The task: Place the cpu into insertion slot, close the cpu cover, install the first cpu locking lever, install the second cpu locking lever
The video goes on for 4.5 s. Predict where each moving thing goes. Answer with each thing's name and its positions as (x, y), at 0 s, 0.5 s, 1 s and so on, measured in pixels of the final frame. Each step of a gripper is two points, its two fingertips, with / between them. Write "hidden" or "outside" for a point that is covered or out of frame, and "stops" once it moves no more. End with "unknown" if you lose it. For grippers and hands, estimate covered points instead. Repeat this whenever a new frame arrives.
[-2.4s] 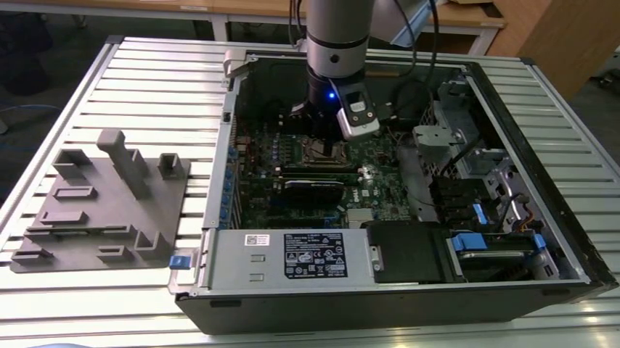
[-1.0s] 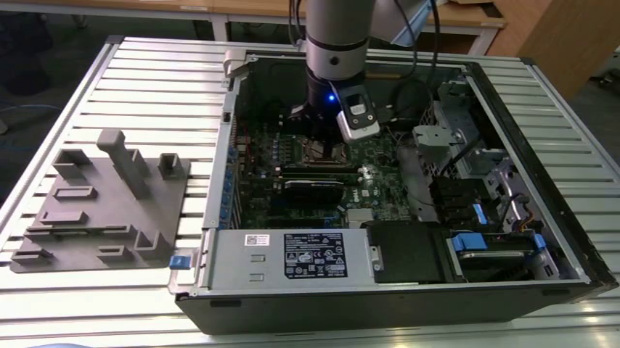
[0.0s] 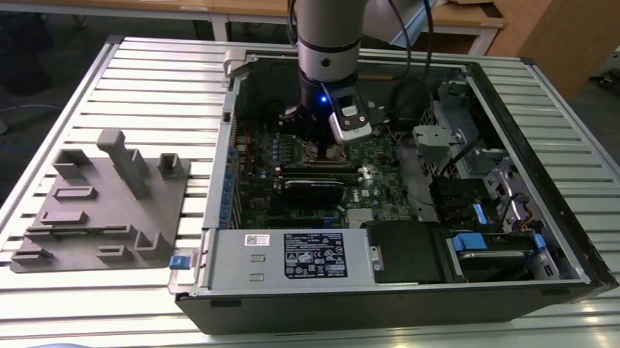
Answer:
gripper: (325, 162)/(325, 162) (323, 162)/(322, 162) (320, 162)/(320, 162) (319, 163)/(319, 163) (319, 163)/(319, 163) (319, 164)/(318, 164) (318, 165)/(318, 165) stops

